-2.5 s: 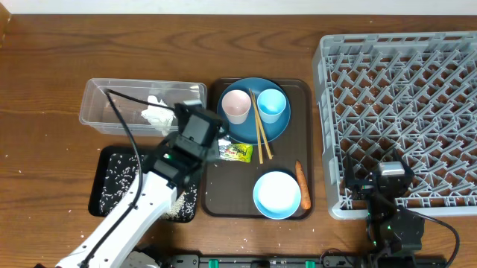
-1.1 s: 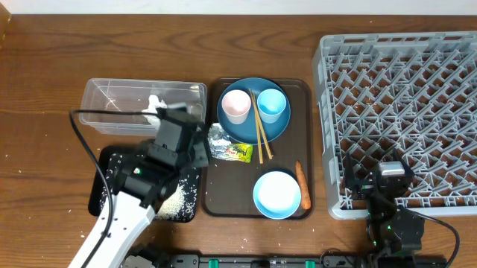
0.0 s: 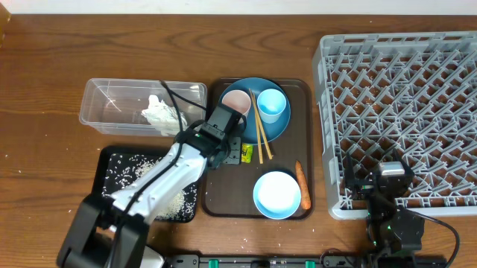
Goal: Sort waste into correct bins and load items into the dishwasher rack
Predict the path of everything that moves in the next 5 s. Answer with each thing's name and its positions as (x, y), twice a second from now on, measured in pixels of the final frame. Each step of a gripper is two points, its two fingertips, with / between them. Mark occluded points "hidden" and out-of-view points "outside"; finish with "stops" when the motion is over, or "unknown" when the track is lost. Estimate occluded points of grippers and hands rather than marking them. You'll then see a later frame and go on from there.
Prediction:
yellow-green foil wrapper: (228, 147) (228, 147) (226, 148) (223, 156) (222, 175) (221, 190) (221, 190) (221, 190) (221, 190) (221, 192) (222, 194)
robot's left gripper: (219, 149)/(237, 150) (221, 153)/(237, 154) (225, 158)/(228, 158) (217, 156)/(217, 156) (187, 172)/(191, 172) (184, 172)/(189, 173) (204, 179)/(220, 181) (218, 192)/(233, 195) (217, 195)/(231, 198) (216, 193)/(230, 197) (213, 198)/(224, 201)

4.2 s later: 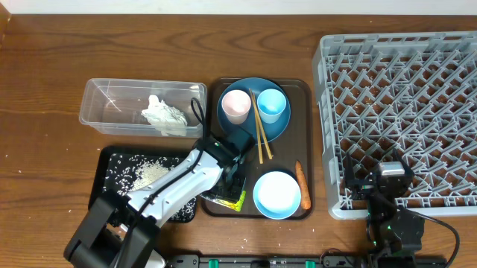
yellow-green foil wrapper: (221, 191) (222, 193) (222, 195) (229, 190) (233, 188) (233, 188) (233, 188) (231, 187) (230, 185) (226, 177) (223, 171)
robot's left gripper: (218, 193)/(232, 197) (215, 194)/(228, 197) (215, 200)/(221, 201) (224, 197)/(225, 198) (226, 163)/(227, 163) (215, 166)/(227, 168) (221, 180)/(232, 183) (221, 186)/(231, 189) (225, 188)/(227, 189) (225, 184)/(226, 185) (209, 149)/(210, 150)

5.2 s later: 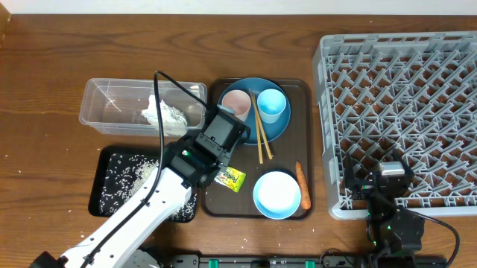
yellow-green foil wrapper: (223, 171) (223, 171) (223, 171) (223, 171) (223, 171) (223, 171) (225, 167) (225, 167) (202, 125) (163, 92) (156, 94)
robot's left gripper: (207, 142)/(208, 142) (209, 170)/(230, 175) (213, 181)/(233, 174) (212, 177)/(230, 168) (214, 178)/(232, 167) (212, 183)/(233, 169) (217, 180)/(228, 172) (222, 176)/(223, 176) (208, 146)/(209, 145) (163, 107)/(164, 106) (154, 108)/(162, 99)

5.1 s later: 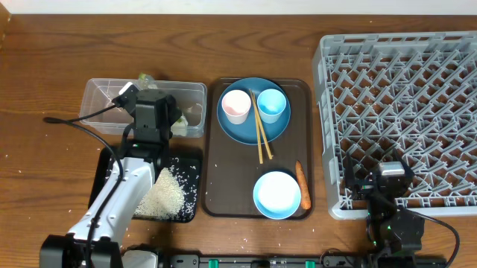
yellow-green foil wrapper: (156, 95) (157, 106) stops
light blue bowl: (277, 195) (277, 195) (277, 195) (277, 195) (277, 195) (277, 195) (277, 195) (277, 195) (276, 195) (273, 196) (266, 195)
robot's left gripper: (154, 109)/(163, 98) (149, 110)/(165, 95) (168, 177)/(192, 158) (184, 191)/(208, 172) (191, 199)/(214, 182) (195, 178)/(218, 166) (235, 169)/(261, 165) (257, 186)/(278, 189) (279, 195)/(291, 198) (251, 198)/(261, 201) (230, 190)/(242, 193)

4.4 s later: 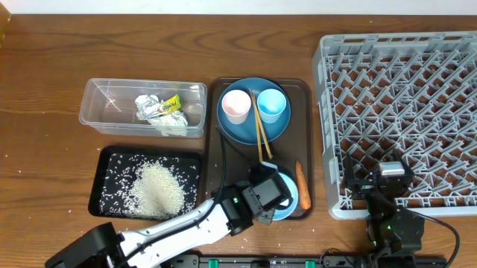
light blue bowl: (274, 196) (267, 195) (259, 195) (251, 194) stops
robot's left gripper: (256, 198)/(266, 201) (232, 191)/(242, 194) (239, 168)/(260, 172) (280, 155)/(313, 161) (289, 158)/(320, 162) (293, 174)/(318, 174) (292, 178)/(313, 177) (291, 181)/(312, 180) stops

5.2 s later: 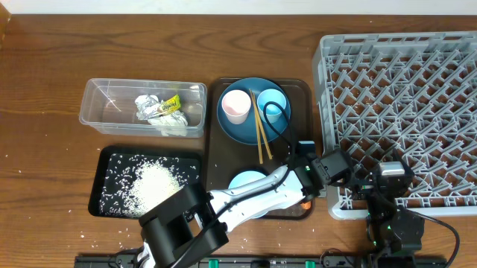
orange carrot: (303, 185) (300, 187) (298, 189) (296, 190) (294, 191) (292, 192) (248, 176) (202, 159) (179, 162) (166, 173) (171, 171)
robot's left gripper: (294, 183)/(312, 182) (291, 184)/(309, 183) (287, 186)/(304, 185) (282, 189)/(297, 188) (284, 188)/(295, 188) (289, 187)/(295, 188) (291, 175)/(298, 176) (205, 153)/(211, 151) (159, 164)/(164, 161) (163, 175)/(168, 170) (170, 178)/(181, 168)

